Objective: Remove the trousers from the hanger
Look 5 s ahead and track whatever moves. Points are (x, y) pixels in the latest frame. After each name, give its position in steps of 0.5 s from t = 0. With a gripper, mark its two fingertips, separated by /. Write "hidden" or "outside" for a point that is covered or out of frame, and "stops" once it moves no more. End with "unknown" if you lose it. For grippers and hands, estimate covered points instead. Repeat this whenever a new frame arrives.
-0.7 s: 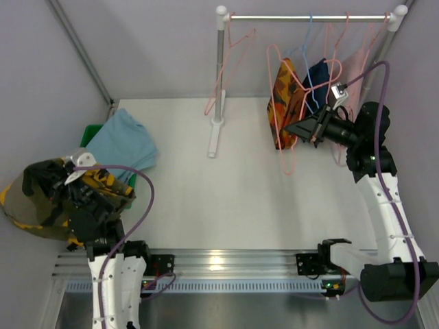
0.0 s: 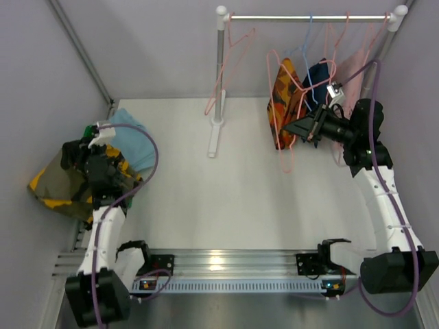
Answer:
green and yellow camouflage trousers: (82, 185) (98, 173) (113, 162) stops
pink wire hanger: (292, 104) (290, 103) (287, 100) (277, 88) (280, 59) (261, 60) (251, 65) (242, 67) (239, 67) (235, 66) (236, 66)
robot's left gripper: (68, 144)/(70, 144) (96, 119)/(102, 119) (76, 105)/(108, 103) (115, 101)/(143, 109) (152, 105)/(175, 115) (147, 107)/(171, 116) (145, 110)/(169, 118) (144, 111)/(169, 120) (142, 111)/(168, 118) (139, 110)/(166, 117) (136, 111)/(163, 118)
robot's right gripper: (283, 126)/(283, 126) (286, 119)/(286, 119) (280, 125)/(280, 125) (266, 108)/(266, 108) (268, 78)/(268, 78) (252, 74)/(252, 74) (246, 79)/(246, 79) (234, 79)/(235, 79) (232, 85)/(243, 83) (263, 77)/(277, 74) (313, 68)/(322, 69)

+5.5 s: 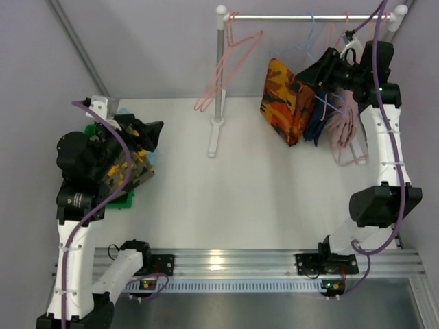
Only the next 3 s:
robot's left gripper: (135, 115)/(162, 122) (137, 117)/(164, 124) (138, 118)/(164, 125) (137, 118)/(164, 124) (137, 118)/(164, 125) (138, 119)/(165, 124) (140, 135)/(165, 138)
robot's right gripper: (296, 77)/(303, 81) (316, 62)/(325, 64) (327, 54)/(338, 56) (310, 65)/(317, 67) (299, 71)/(305, 73) (306, 73)/(319, 80) (334, 119)/(356, 119)

